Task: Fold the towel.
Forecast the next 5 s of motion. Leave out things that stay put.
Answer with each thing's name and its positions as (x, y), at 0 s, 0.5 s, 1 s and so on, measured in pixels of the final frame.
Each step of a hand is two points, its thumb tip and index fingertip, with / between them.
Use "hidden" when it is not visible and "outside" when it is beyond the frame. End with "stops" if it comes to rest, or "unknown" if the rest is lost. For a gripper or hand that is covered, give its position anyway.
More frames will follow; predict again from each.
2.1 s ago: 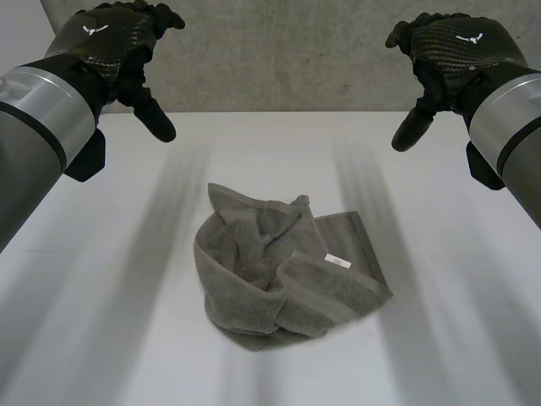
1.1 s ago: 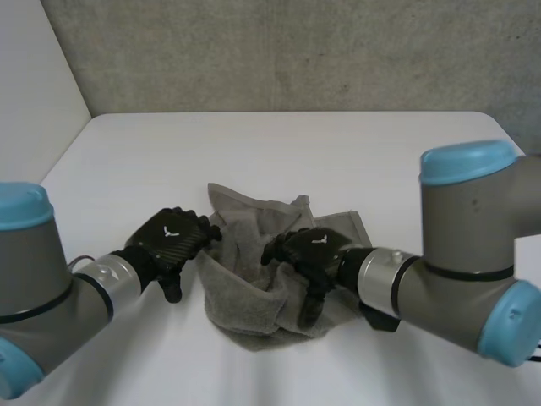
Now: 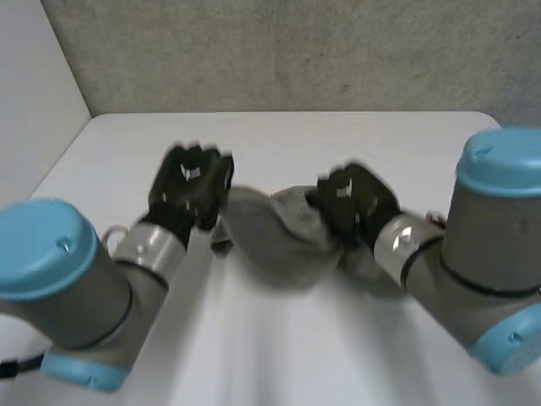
gray towel: (303, 239) (317, 253) (316, 242) (310, 202) (287, 213) (264, 224) (255, 226) (257, 230) (254, 242) (254, 242) (254, 237)
left hand: (208, 225)/(222, 196) (199, 264)/(218, 227) (190, 263)/(211, 222) (192, 178)/(210, 145) (190, 219)/(210, 183) (188, 261)/(210, 220) (188, 277)/(211, 233) (179, 261)/(197, 200) (149, 310)/(173, 247) (159, 333)/(181, 286) (155, 315)/(176, 281)
right hand: (342, 239)/(314, 203) (371, 263)/(322, 207) (351, 233)/(314, 195) (356, 147)/(332, 127) (368, 204)/(344, 181) (380, 262)/(355, 234) (392, 282)/(378, 258) (431, 249)/(417, 228) stops

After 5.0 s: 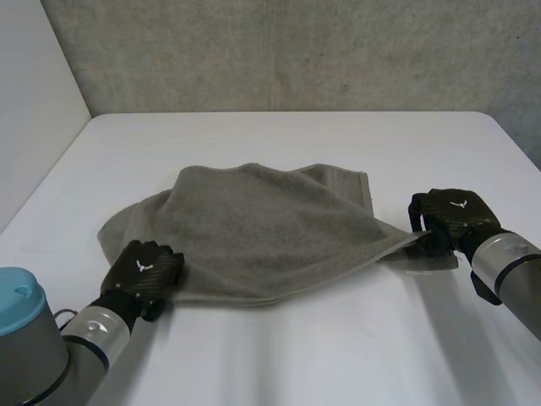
gray towel: (254, 237) (263, 203) (280, 150) (289, 97) (284, 34) (274, 156) (274, 202) (272, 207) (276, 210) (292, 239) (303, 213)
left hand: (155, 315)/(176, 281) (122, 244)/(140, 203) (67, 153)/(85, 101) outside outside (117, 187)/(134, 161) (124, 255)/(143, 224) (111, 265)/(129, 233) (94, 261)/(114, 229) (101, 245)/(124, 217) (147, 174)/(158, 153)
right hand: (431, 250)/(417, 229) (455, 197)/(442, 169) (497, 107)/(485, 67) outside outside (438, 186)/(419, 156) (440, 257)/(421, 228) (446, 261)/(427, 233) (466, 256)/(442, 226) (499, 232)/(468, 204) (467, 185)/(452, 158)

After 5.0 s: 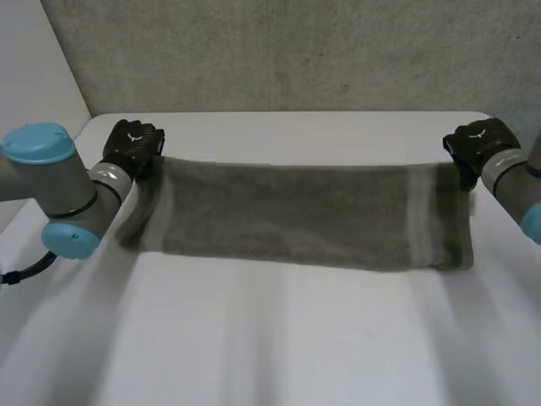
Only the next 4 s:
gray towel: (303, 213) (295, 222) (292, 224) (294, 226) (298, 230) (303, 234) (297, 236) (286, 236) (274, 235)
left hand: (147, 174)/(158, 153) (141, 190)/(163, 132) (138, 223)/(164, 151) (155, 235)/(183, 158) (187, 229)/(214, 149) (219, 223)/(246, 141) (228, 218)/(252, 134) (222, 213)/(241, 128) (216, 207)/(230, 122)
right hand: (467, 185)/(452, 158) (460, 201)/(440, 141) (457, 242)/(439, 204) (441, 258)/(421, 227) (416, 252)/(391, 209) (391, 246)/(361, 191) (365, 241)/(334, 178) (339, 236)/(310, 169) (313, 232)/(286, 160)

